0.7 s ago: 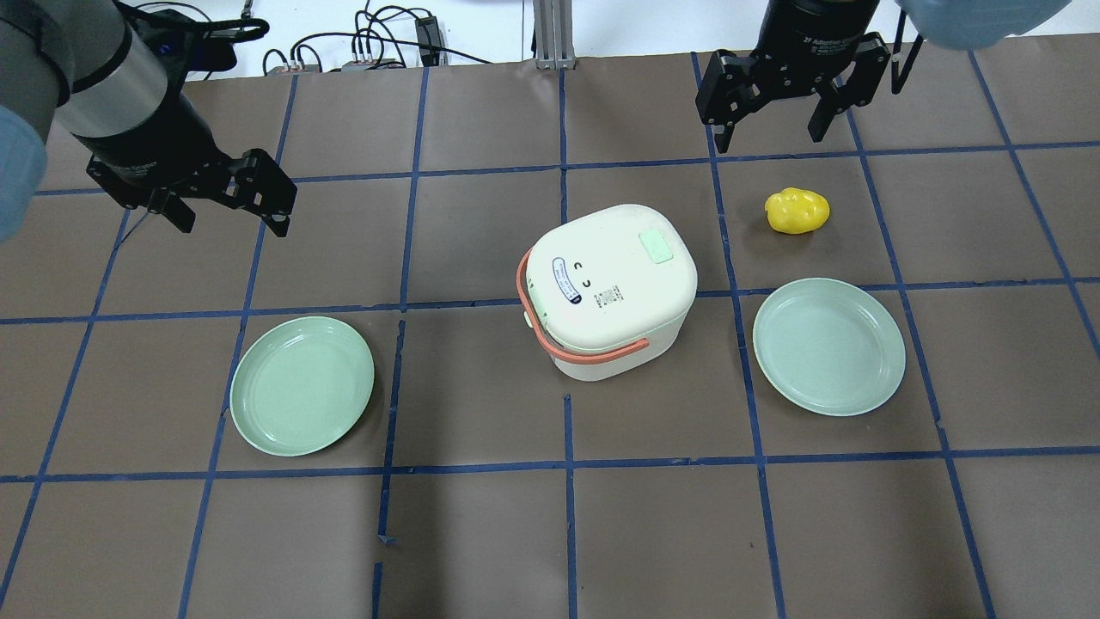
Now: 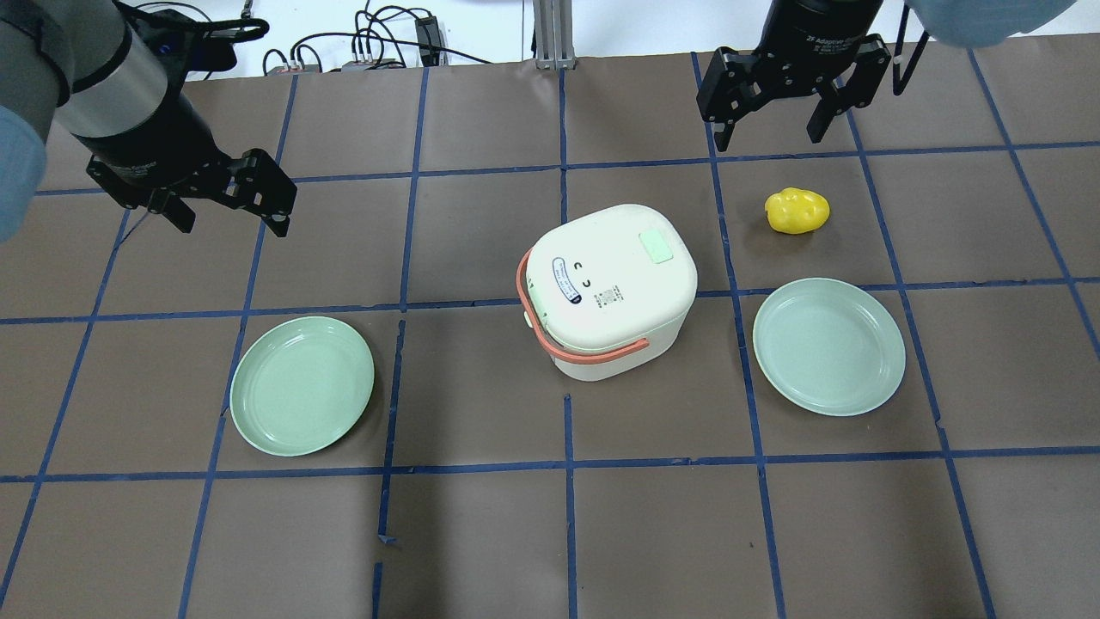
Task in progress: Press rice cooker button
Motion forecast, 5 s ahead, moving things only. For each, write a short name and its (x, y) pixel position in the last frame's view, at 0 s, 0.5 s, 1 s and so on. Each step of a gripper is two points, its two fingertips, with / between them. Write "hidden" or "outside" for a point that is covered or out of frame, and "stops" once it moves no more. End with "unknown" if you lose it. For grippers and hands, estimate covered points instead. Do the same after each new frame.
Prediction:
robot's right gripper: (723, 144)/(809, 137) (721, 144)/(808, 138) (721, 145)/(807, 139) (721, 146)/(807, 139) (717, 146)/(804, 139) (708, 147)/(795, 140) (650, 175)/(700, 175) (636, 206)/(637, 206) (658, 228)/(658, 228) (662, 244)/(662, 243) (661, 247)/(661, 247)

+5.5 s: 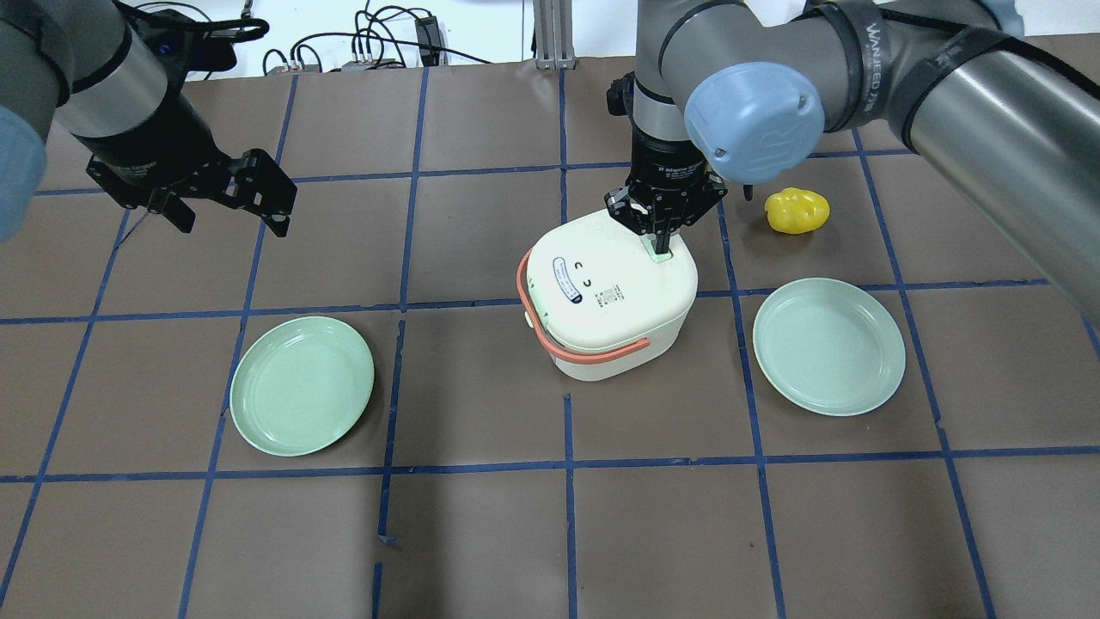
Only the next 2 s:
white rice cooker lid: (612, 277) (612, 274) (597, 263) (563, 255) (550, 258)
robot's right gripper: (659, 247)/(659, 247) (659, 246)/(659, 246) (655, 188)/(691, 183) (719, 123)/(806, 114) (725, 140)/(811, 131)

